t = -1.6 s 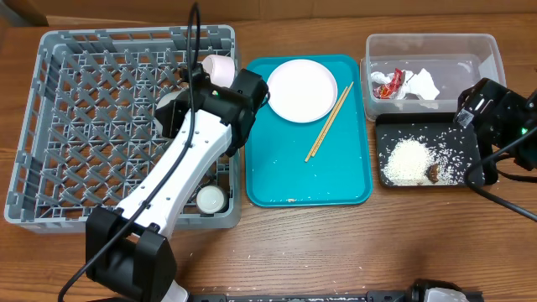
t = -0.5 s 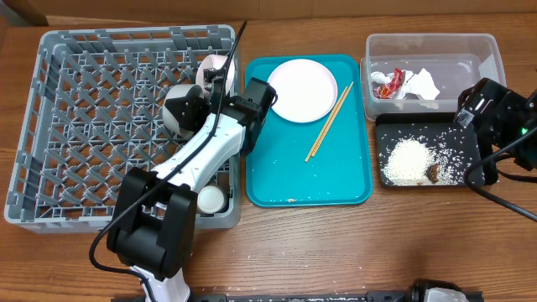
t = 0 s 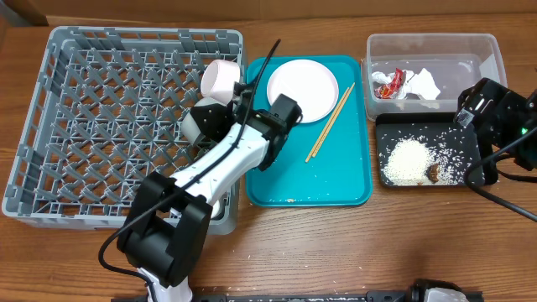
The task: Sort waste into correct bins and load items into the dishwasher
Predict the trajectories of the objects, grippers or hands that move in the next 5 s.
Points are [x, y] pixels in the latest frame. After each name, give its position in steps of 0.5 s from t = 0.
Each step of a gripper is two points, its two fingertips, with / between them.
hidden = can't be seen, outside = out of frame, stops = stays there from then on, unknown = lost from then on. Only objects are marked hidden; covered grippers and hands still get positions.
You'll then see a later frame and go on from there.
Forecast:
grey bowl: [202, 121] hidden hidden [211, 131] stops
pink plate: [303, 91] [303, 91] [303, 91] [303, 91] [303, 89] [303, 87] [302, 87] [306, 90] [319, 96] [288, 59] [199, 19]
wooden chopstick: [327, 124] [327, 124] [327, 124] [327, 124] [327, 124] [327, 124] [327, 124] [330, 128] [345, 145] [352, 153] [352, 153]
wooden chopstick: [333, 120] [333, 120] [333, 120] [333, 120] [333, 120] [333, 120] [333, 120] [337, 124] [353, 141] [358, 149] [358, 149]
robot's left gripper: [192, 111]/[199, 115] [197, 114]/[218, 127] [242, 94]/[277, 110] [262, 98]/[288, 107] [291, 125]/[309, 124] [289, 127]/[308, 124] [284, 116]/[301, 110] [284, 116]/[299, 110] [288, 112]/[288, 111] [264, 46]/[264, 46] [165, 11]/[165, 11]

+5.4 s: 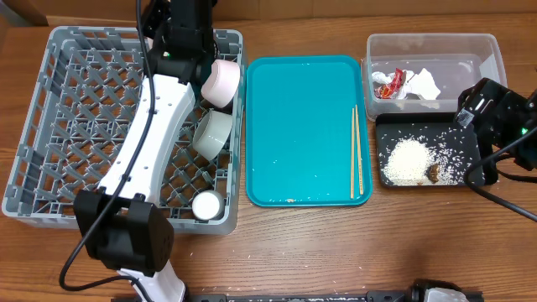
pink plate: [170, 29] [174, 25] [171, 29] [166, 44] [171, 67] [171, 66] [172, 62] [172, 62] [172, 62] [172, 62] hidden
wooden chopstick: [352, 153] [352, 153] [352, 153] [352, 153] [352, 153] [352, 153] [352, 153] [351, 153] [351, 153] [339, 152] [262, 121]
robot's left gripper: [150, 10]/[150, 10] [146, 21]/[146, 21] [147, 20]/[147, 20] [147, 27]/[147, 28] [141, 33]/[158, 39] [176, 32]/[211, 41] [301, 88]/[337, 98] [340, 131]/[364, 136] [339, 133]/[359, 137] [346, 141]/[346, 141] [290, 80]/[291, 80]

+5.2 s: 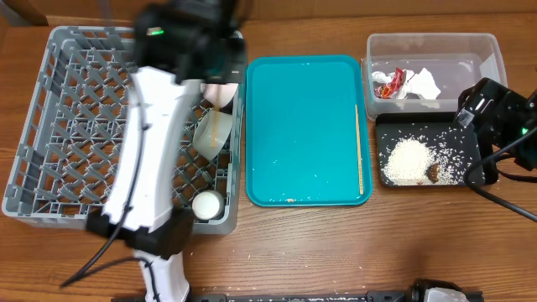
wooden chopstick: [216, 101] [160, 133] [172, 154] [173, 161] stops
wooden chopstick: [358, 149] [358, 149] [358, 149] [358, 149] [358, 149] [358, 149] [355, 149] [350, 148] [332, 131] [256, 110] [160, 118]
robot's left gripper: [217, 71]/[218, 71] [164, 113]/[164, 113] [164, 136]/[185, 136] [253, 89]/[273, 92] [349, 130]/[366, 134] [350, 141]/[366, 145] [352, 146]/[358, 148] [348, 146]/[354, 148] [339, 146]/[339, 146] [273, 82]/[273, 82] [147, 112]/[147, 112]

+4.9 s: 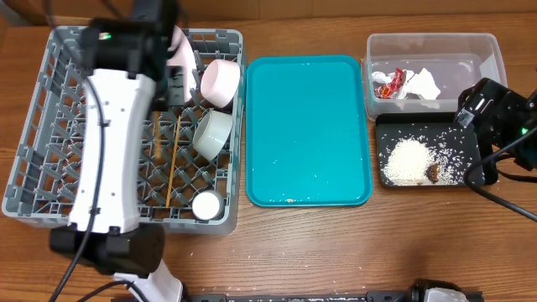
wooden chopstick: [158, 112] [165, 135] [169, 141] [173, 146] stops
robot's left gripper: [157, 106]/[157, 106] [166, 134]/[166, 134] [181, 138]/[181, 138] [182, 140]/[183, 140] [175, 140]/[190, 140] [182, 121]/[198, 120] [208, 114]/[232, 117] [144, 133]/[201, 136] [146, 128]/[202, 129] [167, 119]/[218, 119] [184, 122]/[229, 123]
robot's right gripper: [462, 97]/[514, 124] [462, 97]/[514, 124] [462, 97]/[514, 124] [462, 97]/[514, 124] [462, 97]/[514, 124] [462, 97]/[514, 124] [462, 97]/[514, 124] [462, 97]/[514, 124] [431, 117]/[486, 134] [408, 139]/[451, 144] [391, 161]/[431, 166]

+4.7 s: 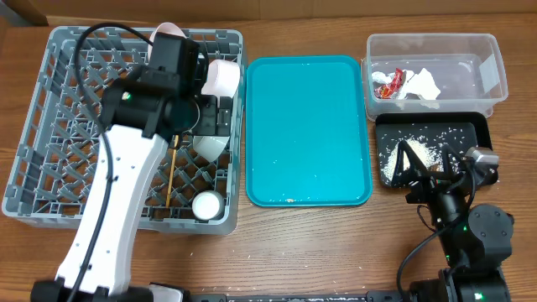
robot's left gripper: [176, 119]/[224, 120] [189, 126]/[232, 128] [197, 117]/[238, 119] [197, 117]/[238, 119] [197, 117]/[238, 119] [197, 117]/[238, 118] [197, 117]/[238, 118] [194, 116]/[235, 118] [118, 75]/[178, 71] [137, 159]/[183, 156] [145, 180]/[188, 176]
robot's right gripper: [401, 142]/[443, 145] [381, 189]/[418, 196] [378, 200]/[414, 208] [374, 201]/[411, 207] [377, 197]/[414, 202] [390, 163]/[439, 156] [381, 174]/[427, 165] stops

